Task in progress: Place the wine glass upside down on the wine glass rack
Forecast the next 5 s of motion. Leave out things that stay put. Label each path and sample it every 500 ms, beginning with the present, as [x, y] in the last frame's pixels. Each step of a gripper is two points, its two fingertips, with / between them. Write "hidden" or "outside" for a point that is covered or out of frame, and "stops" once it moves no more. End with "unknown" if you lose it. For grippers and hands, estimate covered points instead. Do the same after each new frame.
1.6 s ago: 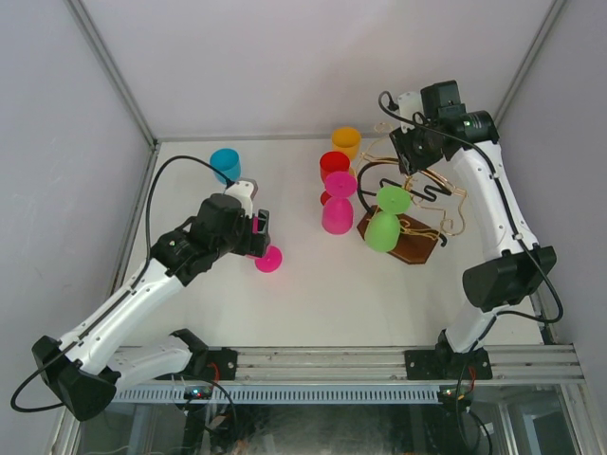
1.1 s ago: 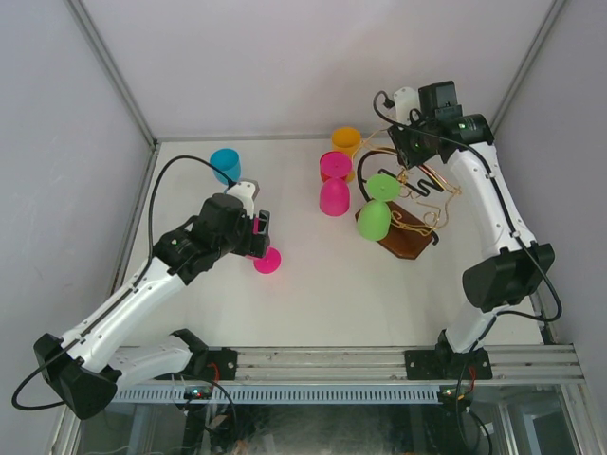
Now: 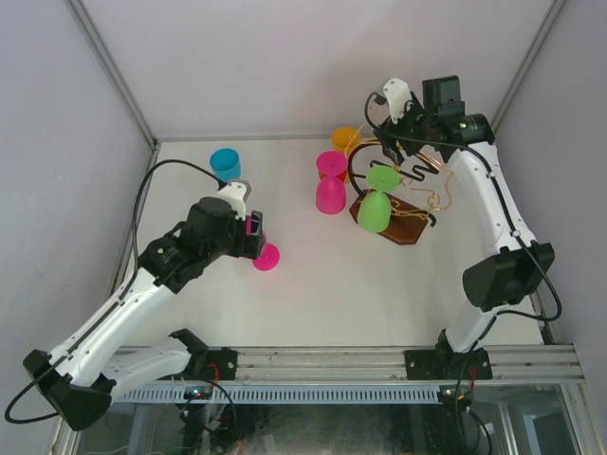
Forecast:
pink wine glass: [252, 239] [251, 233] [250, 228] [260, 230] [271, 232] [277, 236] [278, 237] [283, 242] [295, 267] [306, 287] [309, 288]
robot's left gripper: [236, 233]/[263, 240] [230, 231]/[257, 238] [229, 222]/[255, 230] [233, 222]/[257, 231] [249, 225]/[271, 237] [256, 228]/[276, 242] [257, 229]/[277, 243] [254, 227]/[280, 245] [252, 233]/[279, 253] [277, 243]/[299, 267] [302, 251]/[317, 274]
robot's right gripper: [385, 152]/[403, 132] [410, 154]/[441, 143] [350, 229]/[376, 216] [312, 256]/[337, 249] [311, 249]/[328, 249] [312, 241]/[320, 242] [315, 240]/[316, 240] [323, 237]/[323, 237] [342, 245]/[343, 245] [340, 259]/[340, 258] [338, 255]/[339, 254]

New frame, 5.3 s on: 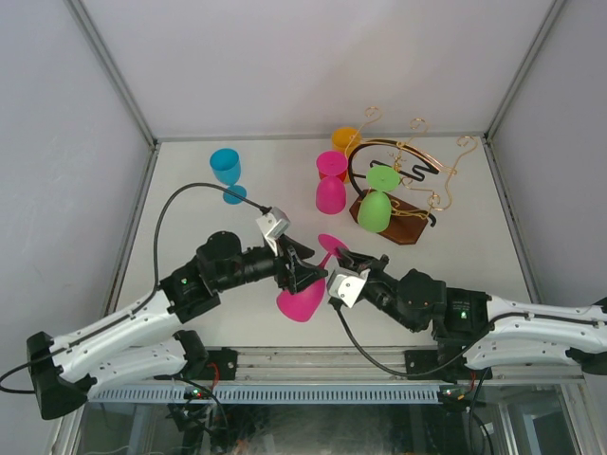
pink wine glass: [306, 286] [305, 284] [305, 285] [304, 282] [308, 272] [338, 262] [370, 238] [385, 233] [398, 222] [406, 220] [409, 218]
robot's left gripper: [315, 254]/[327, 272] [325, 258]/[329, 265] [328, 260]/[328, 260] [324, 257]/[324, 257] [325, 250]/[325, 250] [356, 239]/[356, 239] [384, 218]/[384, 218] [398, 219]/[398, 219] [410, 207]/[410, 207] [418, 205]/[418, 205] [420, 202]/[420, 202]
robot's right gripper: [336, 250]/[337, 249] [333, 247]/[333, 246] [334, 247]/[334, 247] [344, 256]/[350, 246] [392, 231]/[407, 221] [426, 216]/[443, 211] [433, 231]/[451, 225] [440, 237]/[459, 231] [463, 236]/[483, 231] stops

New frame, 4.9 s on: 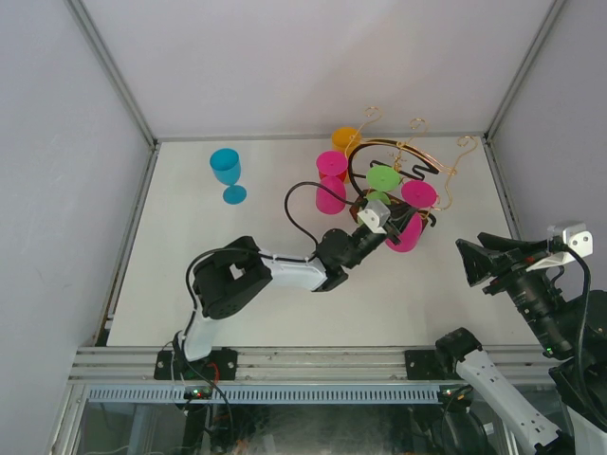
pink wine glass: [409, 218] [412, 217] [416, 215] [421, 214] [426, 215] [430, 218] [427, 220] [422, 223] [422, 223] [426, 220] [427, 220]
robot's left gripper: [420, 202]/[420, 202] [422, 201]/[422, 201] [426, 200]/[426, 200] [434, 198]/[434, 198] [440, 200]/[440, 200] [445, 204]/[445, 204] [448, 212]/[448, 212] [434, 211]/[434, 211] [429, 207]/[433, 211] [415, 207]/[432, 225] [392, 215]/[417, 240]

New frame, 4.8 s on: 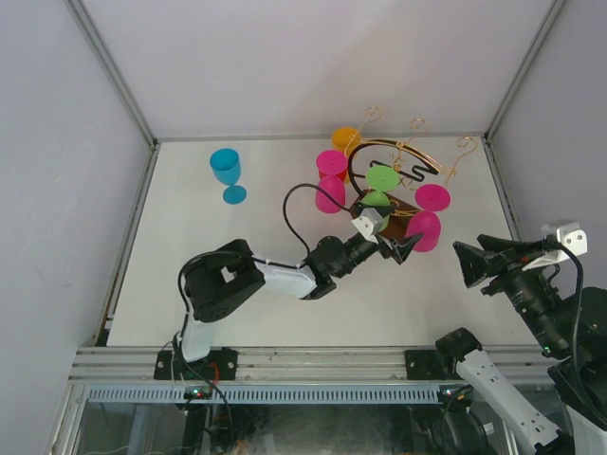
robot's left gripper: [399, 208]/[423, 233] [370, 234]/[396, 259] [321, 253]/[351, 268] [285, 273]/[318, 284] [236, 257]/[270, 257] [211, 256]/[246, 258] [210, 256]/[246, 259] stops
robot's right gripper: [457, 239]/[479, 234] [441, 239]/[472, 232] [419, 237]/[456, 230] [403, 233]/[440, 230] [415, 213]/[456, 209] [407, 157]/[440, 148] [399, 154]/[423, 145] [410, 159]/[429, 151] [412, 157]/[425, 151] [409, 158]/[420, 152] [409, 158]/[417, 153]

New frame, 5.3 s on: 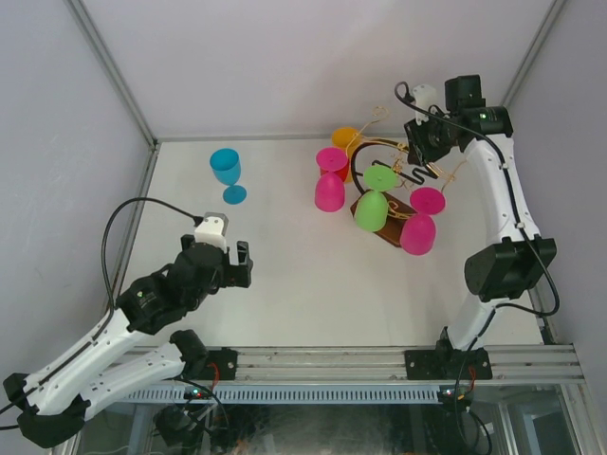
pink wine glass: [421, 223] [414, 234] [408, 243] [403, 241] [397, 232] [385, 218] [366, 199] [361, 192] [360, 182] [359, 169] [359, 168]
pink wine glass: [330, 181] [336, 181] [344, 180] [352, 175] [370, 162] [383, 150] [392, 138] [396, 137] [407, 135] [418, 131] [418, 130]
green wine glass: [374, 200] [374, 202] [375, 206] [376, 202] [382, 191] [384, 178] [381, 163] [381, 158] [386, 153] [392, 145] [392, 144]
gold wire rack with wooden base: [399, 190] [404, 196] [410, 203] [413, 203] [418, 202] [420, 199] [415, 192] [414, 191] [416, 188] [416, 183] [416, 182]
robot's right gripper: [412, 161]/[419, 156] [419, 172]/[425, 168] [427, 181]/[432, 178] [430, 179]/[436, 177] [436, 177]/[442, 176] [433, 171]/[439, 172] [421, 162]/[426, 164] [419, 159]/[423, 163] [419, 156]/[423, 161] [417, 149]/[419, 154] [417, 138]/[430, 165]

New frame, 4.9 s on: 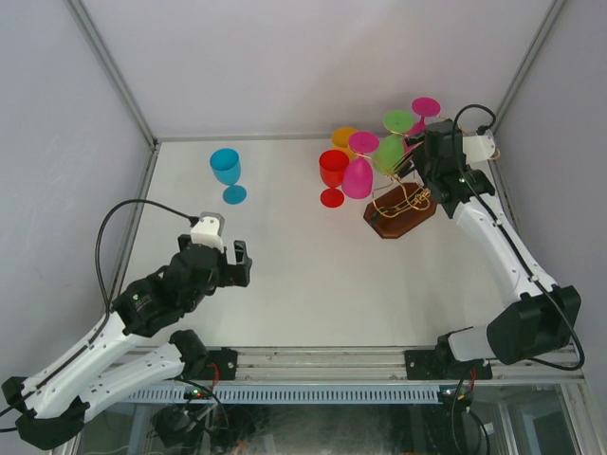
red wine glass: [334, 176] [334, 176] [334, 176] [334, 176] [334, 176] [334, 174] [328, 176] [315, 181] [300, 191] [290, 201] [283, 211]
robot's left gripper: [214, 256]/[250, 260] [231, 236]/[267, 242] [285, 191]/[317, 202] [304, 175]/[331, 189] [311, 163]/[336, 177] [321, 159]/[344, 174] [327, 156]/[347, 170] [313, 162]/[334, 174] [286, 180]/[310, 191] [277, 189]/[303, 203] [265, 201]/[291, 214]
robot's right gripper: [415, 138]/[426, 163] [447, 144]/[470, 170] [433, 186]/[464, 197] [424, 196]/[456, 204] [419, 198]/[451, 205] [417, 201]/[449, 208] [418, 203]/[450, 210] [419, 203]/[451, 210] [424, 205]/[458, 214] [409, 220]/[440, 224] [387, 242]/[410, 246]

